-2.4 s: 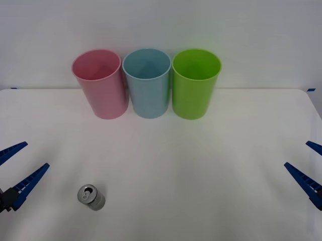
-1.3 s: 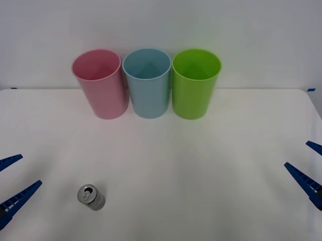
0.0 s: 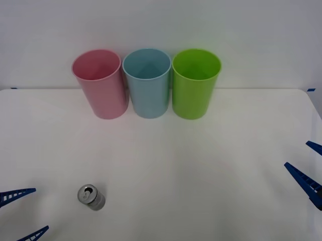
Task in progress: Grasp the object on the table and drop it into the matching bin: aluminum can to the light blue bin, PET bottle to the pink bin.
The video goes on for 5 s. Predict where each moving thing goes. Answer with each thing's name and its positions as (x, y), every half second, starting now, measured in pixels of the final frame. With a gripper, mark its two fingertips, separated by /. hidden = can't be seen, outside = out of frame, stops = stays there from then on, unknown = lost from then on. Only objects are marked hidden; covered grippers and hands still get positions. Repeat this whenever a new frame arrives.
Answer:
aluminum can: (91, 197) (91, 197) (91, 197) (91, 197) (91, 197) (91, 197) (91, 198) (92, 199) (81, 197) (67, 195) (53, 194)
robot's left gripper: (46, 226)/(34, 192) (62, 231)/(47, 199) (73, 229)/(56, 199) (86, 223)/(68, 195) (99, 218)/(82, 191) (108, 211)/(91, 186) (112, 209)/(94, 184) (107, 202)/(98, 189) (100, 196)/(99, 194) (88, 195)/(87, 194) (68, 192)/(67, 191)

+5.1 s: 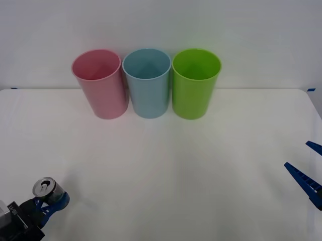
aluminum can: (51, 193) (45, 168) (55, 134) (63, 105) (74, 73) (94, 47) (117, 33) (135, 24) (143, 29) (146, 47) hidden
robot's left gripper: (65, 190)/(63, 189) (59, 163)/(57, 162) (70, 130)/(68, 129) (76, 102)/(75, 101) (86, 69)/(84, 69) (104, 45)/(102, 44) (128, 32)/(126, 31) (145, 22)/(142, 22) (151, 21)/(149, 20) (155, 22)/(146, 19) (165, 26)/(136, 15)

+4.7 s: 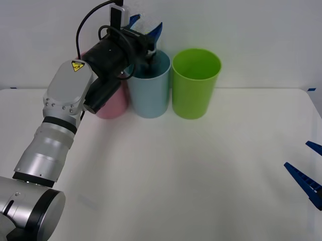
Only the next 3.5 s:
robot's left gripper: (160, 24)/(140, 17) (165, 28)/(136, 17) (156, 33)/(128, 25) (131, 43)/(103, 36) (101, 63)/(75, 55) (76, 93)/(52, 80) (52, 125)/(29, 106) (37, 148)/(14, 126)

